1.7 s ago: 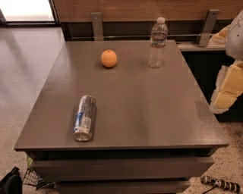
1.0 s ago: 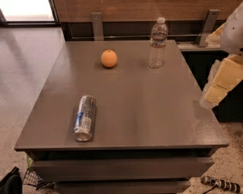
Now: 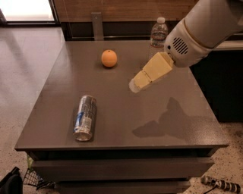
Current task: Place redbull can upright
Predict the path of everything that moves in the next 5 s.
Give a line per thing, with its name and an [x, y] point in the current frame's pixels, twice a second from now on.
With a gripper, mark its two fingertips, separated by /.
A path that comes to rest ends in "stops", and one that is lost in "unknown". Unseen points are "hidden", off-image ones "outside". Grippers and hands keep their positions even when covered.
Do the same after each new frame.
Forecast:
robot gripper with yellow fingers: [133, 89]/[180, 64] [126, 87]/[177, 68] [120, 85]/[174, 72] [112, 87]/[169, 78] [99, 91]/[161, 88] [86, 92]/[153, 91] [72, 97]/[140, 98] [60, 101]/[129, 105] [62, 108]/[125, 114] [64, 109]/[128, 115] [61, 110]/[126, 112]

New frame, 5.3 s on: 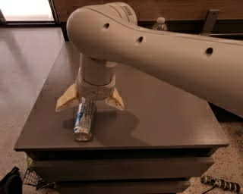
silver and blue Red Bull can: [85, 118] [85, 118] [85, 118] [85, 118] [86, 118] [88, 118] [88, 117] [88, 116] [87, 114] [99, 92] [112, 73]
robot gripper with yellow fingers: [57, 111]/[123, 110] [49, 113]/[118, 106] [51, 113]/[119, 106] [58, 113]/[123, 108] [66, 114]/[119, 111] [74, 117]/[112, 114] [78, 118]/[101, 116] [77, 116]/[100, 114] [76, 115]/[99, 113] [87, 93]/[108, 89] [99, 74]/[116, 70]

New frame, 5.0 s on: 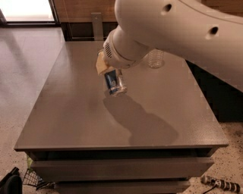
silver and blue Red Bull can: [112, 73] [112, 63] [111, 54] [110, 50] [108, 59] [105, 67] [103, 72] [97, 75] [90, 78] [84, 83] [80, 91]
robot gripper with yellow fingers: [99, 74]/[116, 70] [99, 63]/[114, 59] [99, 52]/[112, 47] [98, 49]/[110, 42] [97, 60]/[108, 49] [95, 70]/[106, 55] [92, 75]/[104, 60] [86, 77]/[98, 63] [79, 80]/[91, 67] [74, 85]/[86, 72] [68, 93]/[81, 79]

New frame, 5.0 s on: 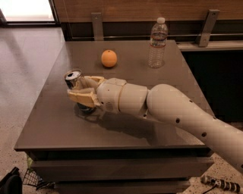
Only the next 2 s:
silver and blue Red Bull can: [80, 91] [80, 95] [90, 100] [91, 100] [93, 100]
robot gripper with yellow fingers: [68, 93]/[81, 79] [68, 96]/[82, 82] [78, 103]/[94, 88] [75, 111]/[99, 84] [72, 120]/[105, 81]

